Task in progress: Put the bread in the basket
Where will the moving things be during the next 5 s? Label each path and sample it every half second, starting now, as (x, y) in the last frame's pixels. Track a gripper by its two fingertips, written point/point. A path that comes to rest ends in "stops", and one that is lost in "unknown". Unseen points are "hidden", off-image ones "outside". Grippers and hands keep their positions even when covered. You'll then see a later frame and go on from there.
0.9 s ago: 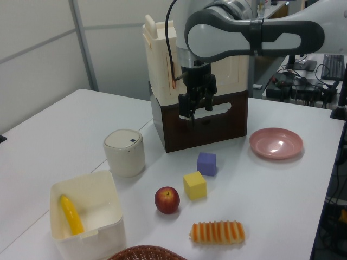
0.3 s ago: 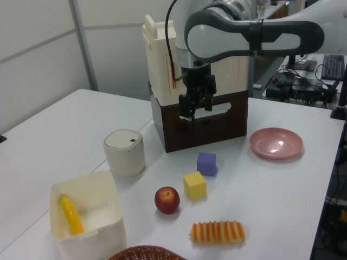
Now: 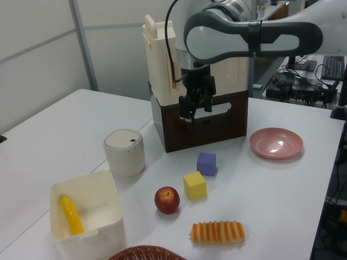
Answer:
striped bread loaf: (217, 232) (217, 232) (217, 232) (217, 232) (217, 232) (217, 232) (217, 232) (217, 232) (215, 230) (203, 216) (173, 225)
gripper: (208, 112)/(192, 127) (200, 118)/(186, 133) (202, 128)/(190, 144) (199, 130)/(188, 146) (199, 148)/(190, 165) (221, 176)/(215, 197) (224, 195)/(220, 217) (220, 214)/(217, 237) (219, 226)/(217, 244) (207, 217)/(205, 227) (176, 216)/(172, 228)

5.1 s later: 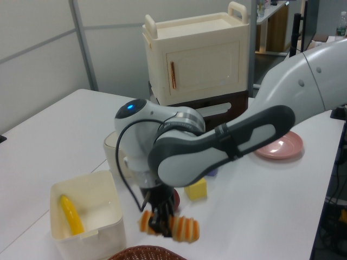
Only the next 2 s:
striped bread loaf: (169, 226) (140, 259) hidden hidden hidden
gripper: (172, 222)/(168, 234) (153, 248)/outside (147, 218)/(131, 246) (172, 144)/(157, 161) (206, 112)/(190, 126)

